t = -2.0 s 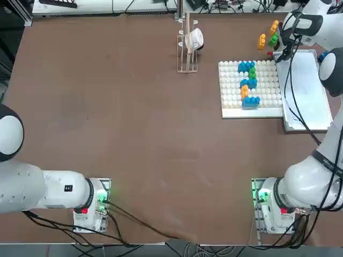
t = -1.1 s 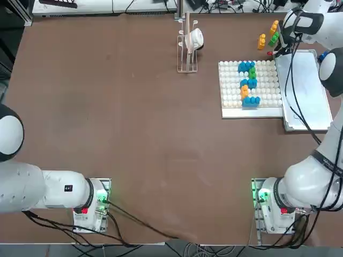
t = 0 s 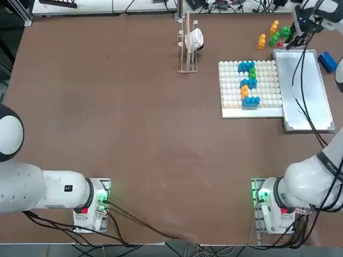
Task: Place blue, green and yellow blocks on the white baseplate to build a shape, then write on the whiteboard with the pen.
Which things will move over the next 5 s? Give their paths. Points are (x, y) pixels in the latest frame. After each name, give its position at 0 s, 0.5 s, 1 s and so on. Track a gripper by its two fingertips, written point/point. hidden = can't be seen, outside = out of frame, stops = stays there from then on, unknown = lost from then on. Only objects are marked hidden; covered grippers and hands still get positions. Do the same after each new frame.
white marker pen with red cap: (287, 46) (295, 56) (299, 65) (304, 74) (306, 81) (307, 84) (306, 87) (302, 87) (296, 81) (289, 72) (292, 69)
right gripper: (285, 43)/(287, 49) (293, 54)/(295, 60) (297, 62)/(299, 69) (302, 70)/(303, 77) (304, 77)/(304, 84) (305, 81)/(305, 87) (305, 83)/(304, 90) (301, 83)/(301, 89) (294, 77)/(294, 84) (287, 68)/(287, 75) (290, 65)/(290, 71)

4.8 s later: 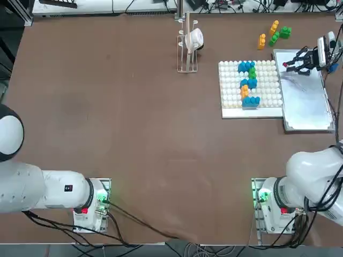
white marker pen with red cap: (289, 67) (294, 70) (293, 69) (287, 65) (281, 61) (280, 58) (293, 50) (294, 53) (286, 53) (282, 54) (282, 56)
right gripper: (287, 64)/(287, 70) (293, 66)/(294, 73) (290, 66)/(292, 72) (285, 62)/(286, 68) (279, 58)/(280, 65) (278, 55)/(279, 61) (292, 47)/(293, 52) (293, 50)/(295, 56) (284, 50)/(287, 56) (279, 52)/(281, 57) (279, 52)/(281, 59)

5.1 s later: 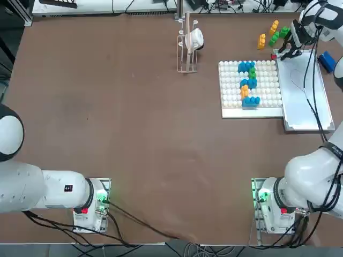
right gripper: (279, 51)/(281, 59) (279, 49)/(283, 61) (283, 42)/(288, 57) (292, 33)/(296, 48) (297, 22)/(298, 36) (293, 15)/(291, 27) (286, 20)/(300, 18) (292, 16)/(308, 17) (292, 12)/(312, 13) (293, 12)/(314, 12) (296, 11)/(317, 11)

